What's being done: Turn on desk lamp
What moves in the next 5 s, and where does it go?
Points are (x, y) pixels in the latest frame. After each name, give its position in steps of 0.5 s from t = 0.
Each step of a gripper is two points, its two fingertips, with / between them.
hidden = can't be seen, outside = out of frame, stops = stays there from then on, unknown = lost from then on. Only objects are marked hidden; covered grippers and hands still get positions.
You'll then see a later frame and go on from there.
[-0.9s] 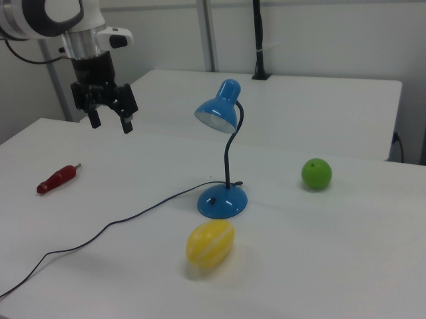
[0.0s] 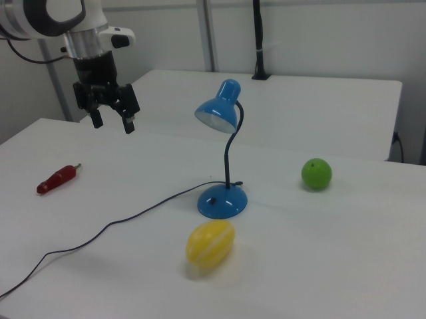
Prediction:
gripper: (130, 132)/(102, 127) (127, 134)/(105, 131) (117, 135)/(117, 135) (138, 147)/(137, 147) (165, 171)/(164, 171) (183, 188)/(183, 188) (205, 194)/(205, 194) (214, 195)/(214, 195) (216, 196)/(215, 196) stops

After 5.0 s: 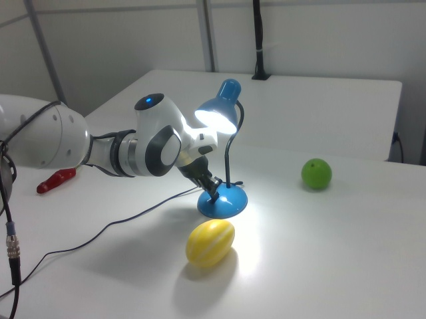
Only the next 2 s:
gripper: (217, 197)/(217, 197) (216, 197)/(216, 197) (175, 189)/(175, 189) (123, 164)/(123, 164) (113, 147)/(110, 146)

